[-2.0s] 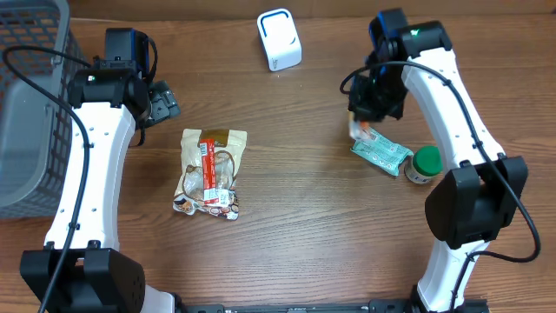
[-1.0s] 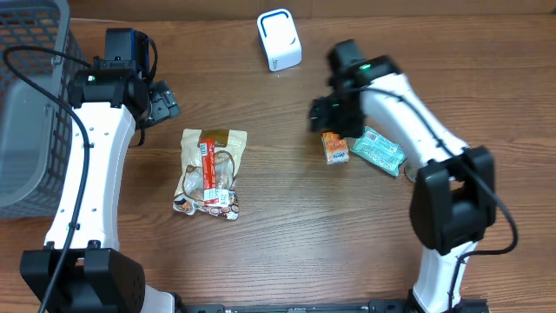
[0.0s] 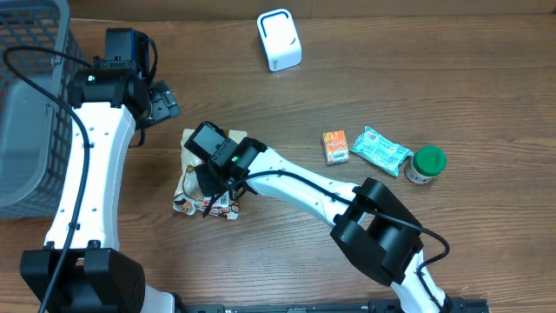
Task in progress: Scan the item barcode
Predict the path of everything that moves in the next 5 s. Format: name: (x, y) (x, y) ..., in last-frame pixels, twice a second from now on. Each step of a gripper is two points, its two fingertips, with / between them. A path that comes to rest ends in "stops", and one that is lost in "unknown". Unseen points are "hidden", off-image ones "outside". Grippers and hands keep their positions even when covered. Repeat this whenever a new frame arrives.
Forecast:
red stick packet: (208, 171) (208, 171) (208, 171) (208, 171) (207, 172) hidden (291, 130) (304, 119) (316, 107) (329, 91) (338, 57)
robot's right gripper: (205, 185)/(220, 180) (209, 193)/(222, 189) (211, 192)/(220, 189) (207, 186)/(219, 183) (211, 199)/(211, 199) (235, 180)/(235, 180) (284, 147)/(284, 147) (325, 140)/(325, 140) (333, 133)/(333, 133) (332, 129)/(332, 129) (342, 101)/(342, 101)

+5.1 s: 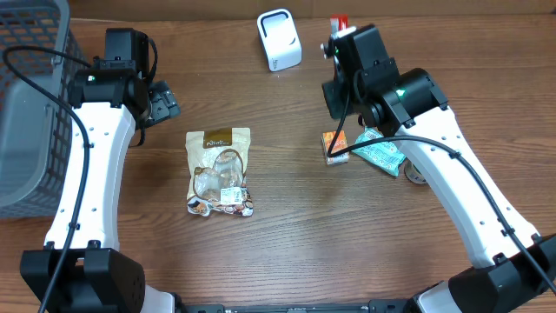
red stick packet: (340, 50) (328, 26) (317, 10) (305, 34) (293, 45) (300, 42) (308, 42) (335, 63) (367, 142) (372, 145) hidden
robot's right gripper: (341, 86)/(342, 86) (333, 32)/(333, 32) (333, 27)/(333, 27) (315, 45)/(315, 45) (311, 55)/(311, 55) (318, 56)/(318, 56) (323, 44)/(323, 44) (353, 103)/(353, 103) (370, 157)/(379, 155) (339, 153)/(364, 151) (268, 150)/(291, 152)

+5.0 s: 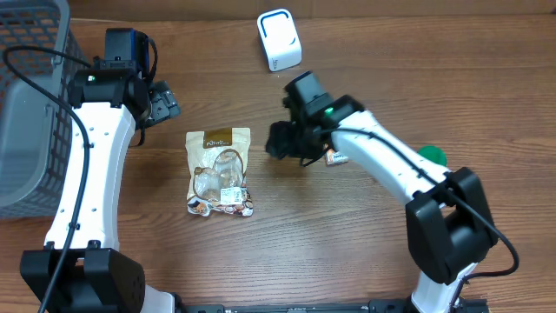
beige snack pouch with clear window: (219, 171) (219, 171) (219, 171) (219, 171) (235, 179) (243, 185) stops
robot's left gripper: (117, 128)/(161, 108) (117, 127)/(161, 107) (139, 114)/(162, 102) (169, 148)/(171, 147) (219, 145)/(224, 144) (236, 142)/(250, 140) (191, 166)/(222, 163) (178, 165)/(212, 157) (191, 194)/(220, 184) (197, 196)/(221, 186) (199, 198)/(222, 188)
robot's right gripper: (268, 150)/(291, 152) (258, 148)/(291, 152) (269, 124)/(292, 131) (265, 129)/(288, 134) (270, 136)/(293, 141) (274, 149)/(303, 152) (271, 149)/(303, 152) (263, 156)/(297, 157) (261, 161)/(296, 161) (260, 170)/(294, 170) (258, 172)/(292, 171)

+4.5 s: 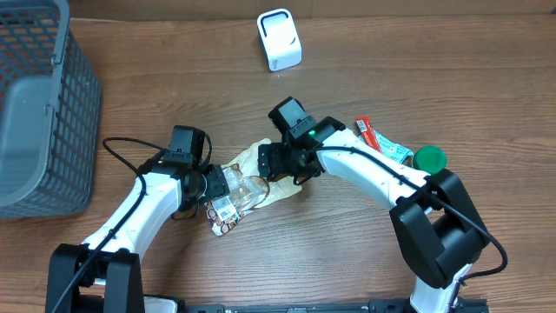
beige snack pouch with clear window: (244, 185) (246, 182) (248, 179) (250, 177) (250, 177) (251, 177) (250, 175) (248, 175) (247, 175) (236, 177) (232, 176)
robot's left gripper: (197, 196)/(221, 186) (199, 198)/(222, 188) (206, 185)/(221, 180) (207, 182)/(225, 177) (206, 186)/(223, 181) (205, 180)/(228, 174) (197, 176)/(223, 170) (200, 182)/(225, 176) stops
robot's right gripper: (260, 170)/(294, 170) (258, 172)/(292, 171) (258, 174)/(294, 173) (259, 173)/(296, 172) (260, 175)/(298, 174) (258, 180)/(294, 179) (259, 179)/(294, 179) (252, 172)/(289, 171) (251, 177)/(287, 178) (236, 184)/(261, 187) (239, 182)/(263, 186)

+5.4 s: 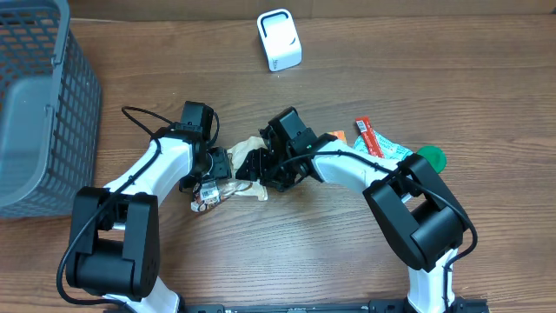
robot's left gripper: (201, 179)/(224, 173) (198, 177)/(224, 172) (198, 172)/(225, 166) (199, 174)/(224, 169) (199, 174)/(224, 169) (199, 174)/(224, 169) (199, 174)/(224, 169) (194, 172)/(223, 167) (158, 137)/(189, 126) (126, 143)/(166, 127) (121, 147)/(162, 132)
robot's right gripper: (238, 178)/(257, 183) (244, 185)/(248, 186) (257, 183)/(265, 185) (254, 178)/(277, 182) (259, 164)/(285, 166) (250, 170)/(279, 171) (236, 174)/(253, 177) (244, 177)/(249, 178) (244, 177)/(249, 178) (243, 178)/(247, 179) (256, 170)/(260, 171)

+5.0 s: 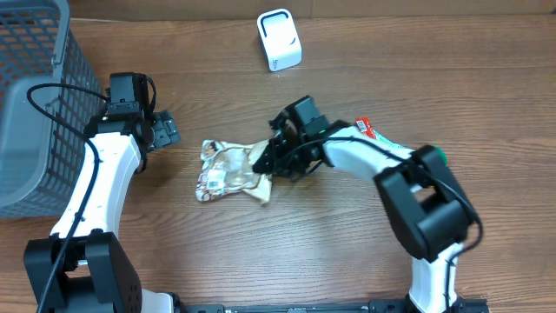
beige snack pouch with clear window: (235, 170) (251, 120) (267, 70) (266, 25) hidden (294, 2) (293, 7) (288, 15) (281, 24) (281, 32) (302, 37)
robot's right gripper: (256, 170)/(260, 171) (281, 138)/(286, 136) (302, 71)/(309, 66) (304, 26)/(309, 19) outside outside (293, 12)/(297, 8) (293, 9)/(296, 5) (283, 25)/(286, 21) (278, 37)/(281, 33) (298, 17)/(303, 13)

